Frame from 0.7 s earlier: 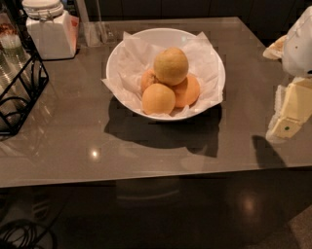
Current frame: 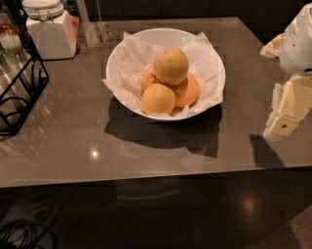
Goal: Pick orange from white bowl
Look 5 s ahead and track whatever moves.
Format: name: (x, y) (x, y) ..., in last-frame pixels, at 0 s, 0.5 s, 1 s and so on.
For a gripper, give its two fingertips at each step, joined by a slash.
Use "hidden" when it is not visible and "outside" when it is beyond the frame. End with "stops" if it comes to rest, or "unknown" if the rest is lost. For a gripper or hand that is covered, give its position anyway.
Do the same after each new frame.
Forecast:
yellowish orange: (171, 66) (171, 66) (171, 66) (171, 66) (171, 66) (171, 66) (170, 66) (169, 66) (169, 66) (167, 65) (170, 54)
robot gripper: (269, 137)/(262, 53) (245, 120)/(234, 44) (221, 104)/(206, 36) (201, 93)/(183, 33) (188, 93)/(169, 39) (177, 95)/(159, 46) (172, 96)/(157, 51) (169, 94)/(156, 53) (167, 92)/(156, 55) (163, 87)/(153, 53) (165, 73)/(153, 41)

